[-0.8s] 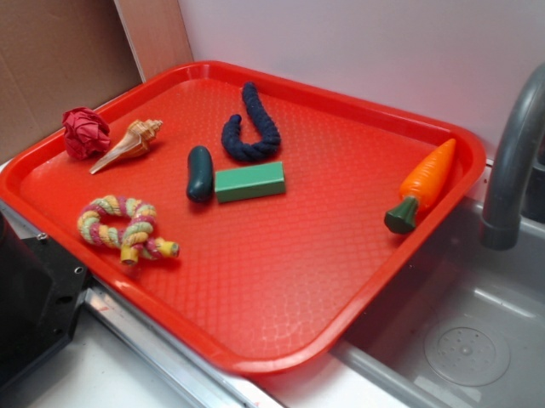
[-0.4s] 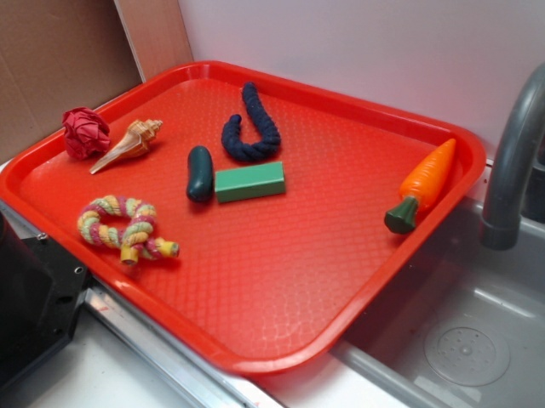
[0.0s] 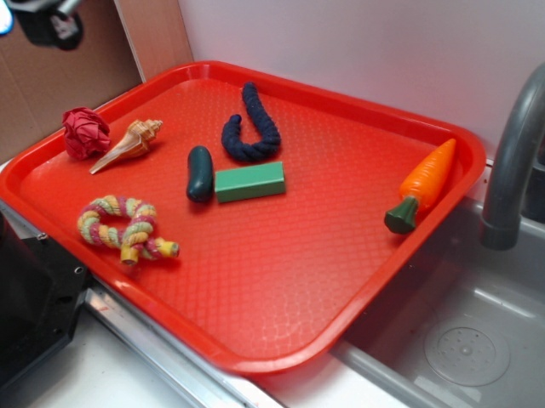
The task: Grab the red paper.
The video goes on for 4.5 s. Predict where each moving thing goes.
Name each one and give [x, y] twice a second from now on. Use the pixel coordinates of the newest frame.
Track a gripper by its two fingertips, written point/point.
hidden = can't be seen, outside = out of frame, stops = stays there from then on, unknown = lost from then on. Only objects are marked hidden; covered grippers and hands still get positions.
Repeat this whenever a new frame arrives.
crumpled red paper: [86, 133] [86, 133] [86, 133] [85, 134] [77, 135] [78, 135] [80, 137] [81, 138] [79, 140] [83, 121]
robot's right gripper: [16, 35]/[74, 42] [48, 88]/[113, 84] [87, 103]/[148, 93] [68, 132]/[126, 115] [54, 159]/[110, 140] [54, 159]/[110, 140] [76, 159]/[112, 146] [88, 158]/[106, 151] [86, 159]/[103, 152] [93, 121]/[113, 116]

